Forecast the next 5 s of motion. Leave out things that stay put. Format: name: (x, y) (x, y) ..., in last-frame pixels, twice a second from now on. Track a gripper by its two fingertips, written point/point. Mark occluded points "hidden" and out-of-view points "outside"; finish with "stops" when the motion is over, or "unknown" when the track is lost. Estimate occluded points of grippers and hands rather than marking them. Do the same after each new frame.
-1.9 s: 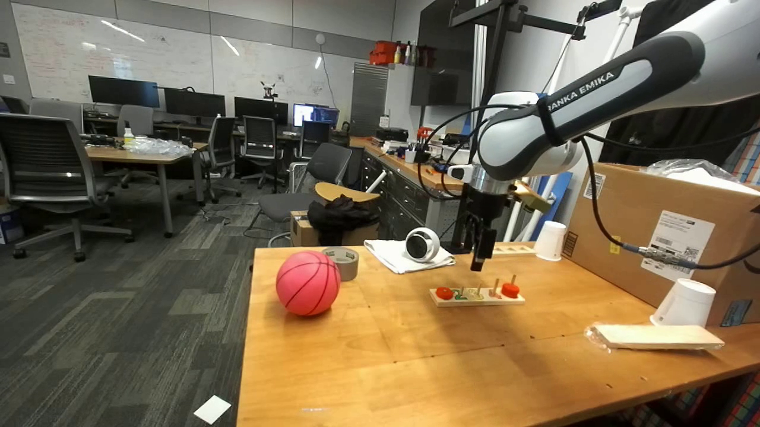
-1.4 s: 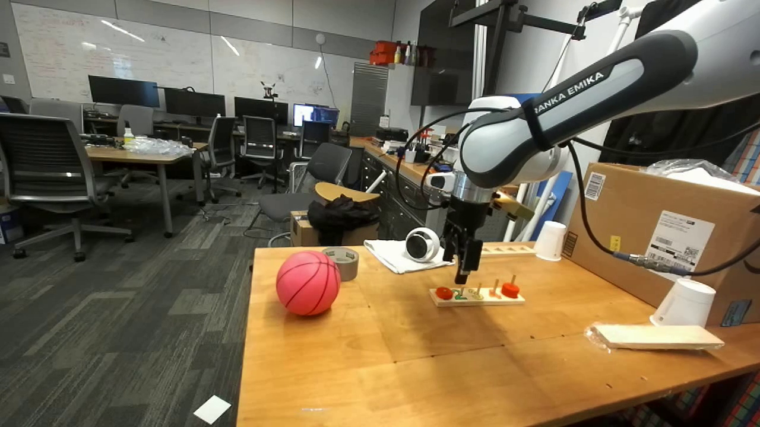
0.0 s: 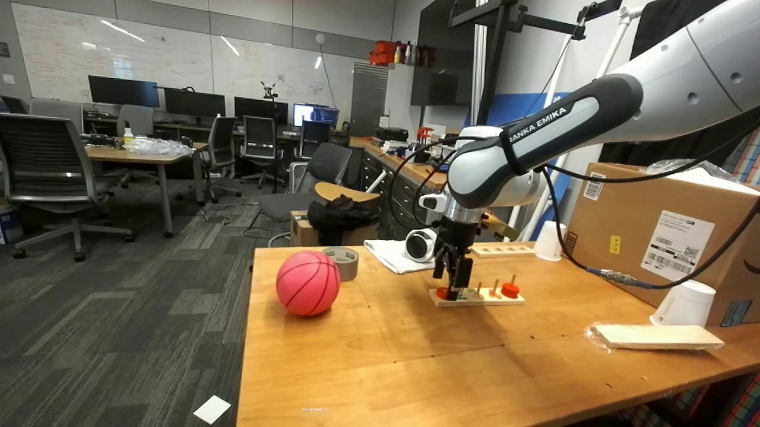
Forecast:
red ring: (444, 293) (444, 293) (444, 293) (444, 293) (443, 292) (443, 290) (448, 281) (468, 261) (491, 256) (507, 262) (524, 269)
gripper: (437, 278)/(450, 298) (438, 278)/(451, 298) (438, 279)/(451, 299) (438, 282)/(451, 302) (439, 288)/(446, 298) (439, 288)/(445, 297) (443, 278)/(449, 287) (465, 257)/(470, 266) (488, 250)/(491, 258) (505, 257)/(508, 265) (522, 265)/(524, 273)

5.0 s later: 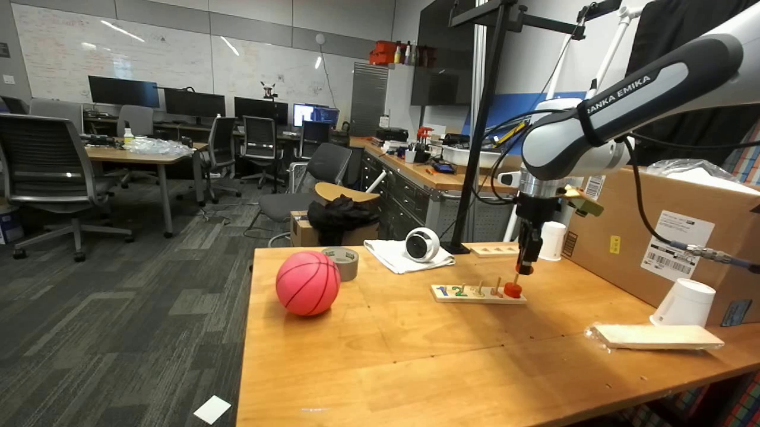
red ring: (524, 269) (519, 266) (519, 270) (518, 272) (518, 273) (518, 273) (518, 275) (517, 279) stops
gripper: (522, 265)/(524, 273) (516, 262)/(517, 271) (516, 266)/(518, 275) (516, 270)/(518, 278) (514, 269)/(516, 277) (515, 269)/(516, 277) (517, 270)/(518, 278) (517, 276)/(518, 284) (498, 248)/(501, 266) (483, 245)/(488, 266) unknown

